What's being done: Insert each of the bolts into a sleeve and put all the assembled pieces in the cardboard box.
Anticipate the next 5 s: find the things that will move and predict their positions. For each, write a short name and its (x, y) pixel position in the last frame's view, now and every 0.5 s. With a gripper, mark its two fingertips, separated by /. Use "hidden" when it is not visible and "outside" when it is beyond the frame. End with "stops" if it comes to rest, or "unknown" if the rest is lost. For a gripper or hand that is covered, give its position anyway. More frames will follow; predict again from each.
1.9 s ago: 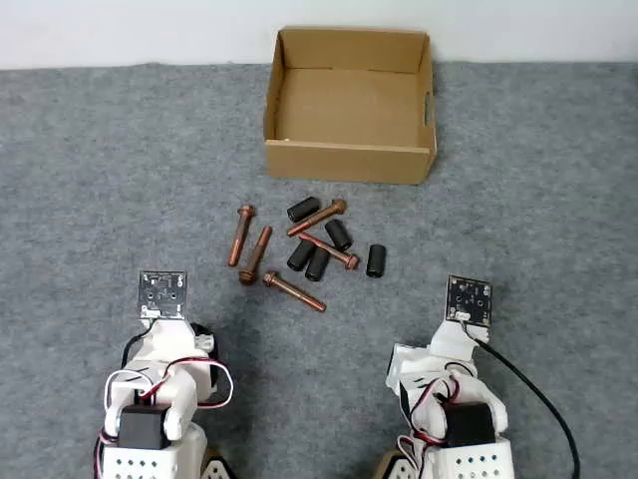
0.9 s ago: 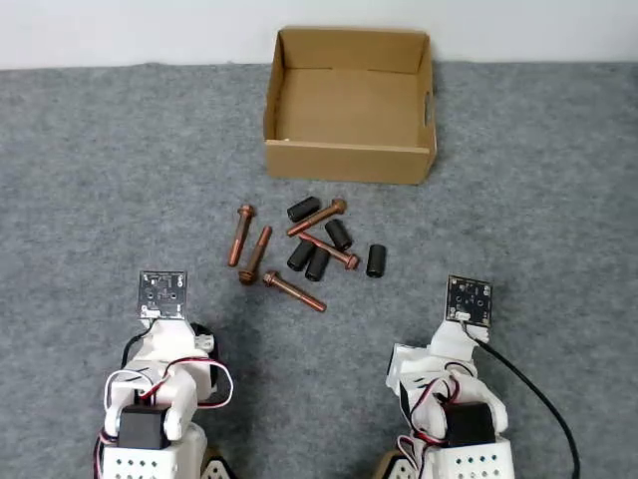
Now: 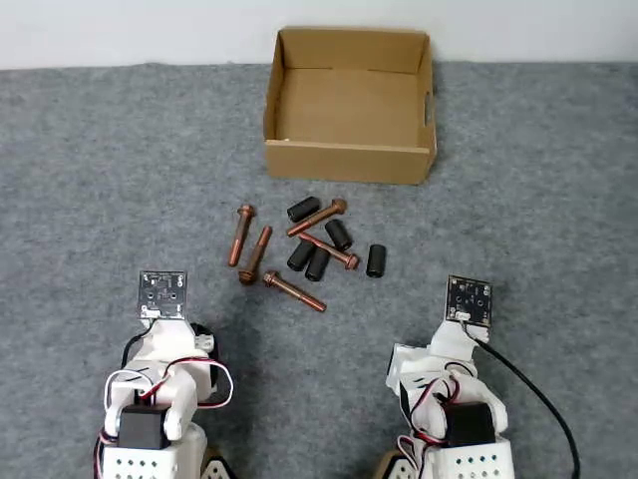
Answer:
right gripper: (415, 349)/(422, 350) (415, 349)/(422, 350) (415, 349)/(422, 350) (387, 352)/(394, 351) (426, 294)/(432, 295) (439, 263)/(446, 263) (417, 257)/(433, 256) (366, 253)/(391, 250) (369, 261)/(395, 259) (363, 262)/(389, 259) (362, 262)/(389, 261)

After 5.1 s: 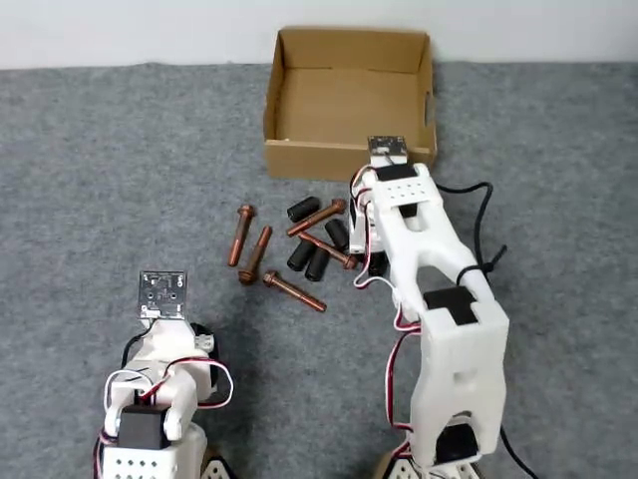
black sleeve: (376, 260) (378, 256) (397, 249) hidden hidden (453, 320) (450, 323) (454, 324) (464, 324) stops
left gripper: (188, 327)/(195, 327) (188, 327)/(195, 327) (188, 327)/(195, 327) (188, 327)/(195, 327) (190, 326)/(197, 326) (195, 288)/(202, 288) (197, 258)/(210, 260) (211, 238)/(235, 244) (228, 228)/(255, 237) (228, 230)/(251, 237) (234, 230)/(250, 235)
right gripper: (362, 262)/(389, 261) (367, 256)/(388, 255) (389, 245)/(409, 243) (439, 289)/(460, 292) (446, 314)/(467, 318) (439, 314)/(464, 320) (436, 317)/(462, 323) (440, 318)/(466, 324) (450, 317)/(476, 325) stops

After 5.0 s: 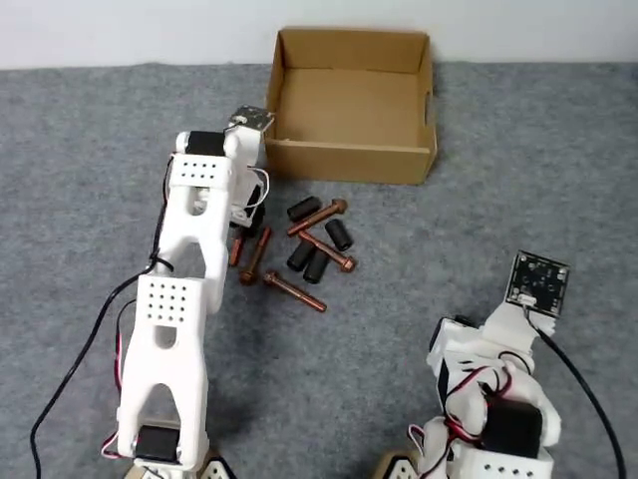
black sleeve: (463, 327) (454, 316) (454, 314) (399, 315) (361, 316) (387, 308) (401, 305) (407, 304) stops
copper bolt: (240, 235) (218, 204) (179, 228) (224, 299) (234, 273) (234, 273) (234, 273) (234, 273) (233, 273) (238, 261) (247, 240)
left gripper: (234, 230)/(250, 235) (213, 194)/(228, 199) (175, 214)/(190, 219) (164, 257)/(189, 260) (173, 272)/(180, 272) (187, 283)/(206, 286) (206, 273)/(232, 275) (217, 267)/(248, 269) (219, 271)/(246, 273) (226, 259)/(246, 260) (238, 232)/(255, 234)
right gripper: (449, 320)/(475, 328) (439, 311)/(466, 316) (439, 308)/(466, 313) (385, 315)/(412, 311) (348, 320)/(373, 309) (373, 309)/(399, 302) (387, 305)/(413, 300) (393, 303)/(419, 299) stops

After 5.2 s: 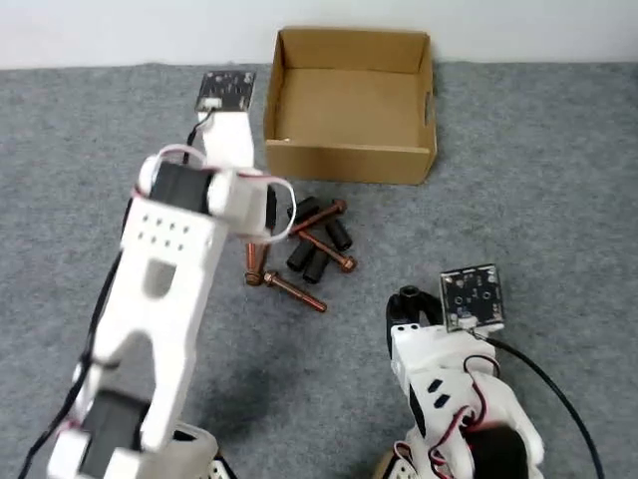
black sleeve: (410, 300) (363, 318) (315, 346) (306, 338) (309, 339) (314, 332) (322, 330) (330, 327) (360, 280) (411, 190) hidden
copper bolt: (250, 232) (267, 254) (270, 266) (282, 288) (290, 293) (290, 291) (307, 301) (324, 310) (360, 271) (405, 166) (381, 103)
left gripper: (242, 222)/(258, 224) (255, 243)/(273, 245) (256, 260)/(276, 261) (270, 285)/(292, 284) (277, 290)/(299, 289) (276, 284)/(297, 282) (261, 284)/(282, 285) (246, 283)/(267, 289) (218, 287)/(235, 293) (181, 298)/(188, 299) (182, 303)/(189, 304)
right gripper: (395, 298)/(422, 295) (350, 320)/(375, 310) (302, 350)/(325, 333) (292, 342)/(314, 322) (295, 343)/(318, 322) (299, 333)/(321, 314) (307, 328)/(331, 309) (315, 323)/(340, 304) (345, 274)/(371, 260) (389, 166)/(414, 162) (369, 104)/(392, 100)

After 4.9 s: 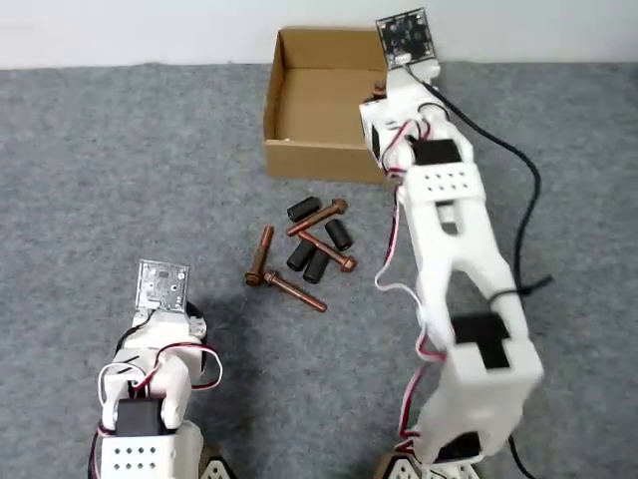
copper bolt: (384, 102) (372, 108) (379, 128) hidden hidden (394, 143) (394, 143) (394, 143) hidden (394, 143) (394, 143)
black sleeve: (338, 235) (338, 235) (338, 235) (338, 235) (338, 235) (338, 235) (338, 235) (342, 237) (355, 245) (382, 300) hidden
right gripper: (371, 102)/(394, 98) (363, 112)/(385, 107) (369, 133)/(393, 128) (375, 144)/(404, 138) (337, 194)/(363, 184) (327, 231)/(352, 221) (325, 239)/(349, 228) (331, 240)/(351, 230) (343, 245)/(364, 238) (385, 305)/(407, 301) (439, 327)/(463, 334)

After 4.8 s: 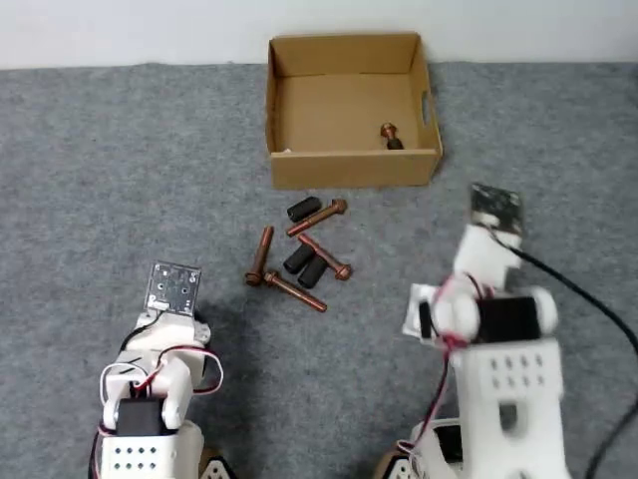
black sleeve: hidden (467, 330) (469, 323) (468, 323) (468, 323) (468, 323) (465, 322) (450, 321) (415, 319) (357, 327) (328, 327)
copper bolt: (294, 290) (294, 290) (294, 290) (294, 292) (294, 293) (294, 294) (300, 281) (298, 271) (285, 269) (280, 269) (289, 276)
left gripper: (186, 313)/(193, 314) (196, 294)/(203, 294) (213, 299)/(234, 297) (232, 297)/(254, 293) (251, 294)/(274, 288) (269, 291)/(294, 283) (283, 275)/(304, 271) (286, 263)/(304, 261) (270, 257)/(289, 256) (263, 257)/(283, 256) (269, 265)/(292, 265)
right gripper: (431, 328)/(453, 334) (452, 325)/(477, 333) (454, 317)/(480, 329) (453, 317)/(479, 329) (453, 317)/(479, 329) (453, 317)/(478, 328) (450, 317)/(476, 327) (435, 317)/(461, 325) (401, 320)/(428, 321) (344, 332)/(369, 322) (316, 333)/(339, 318)

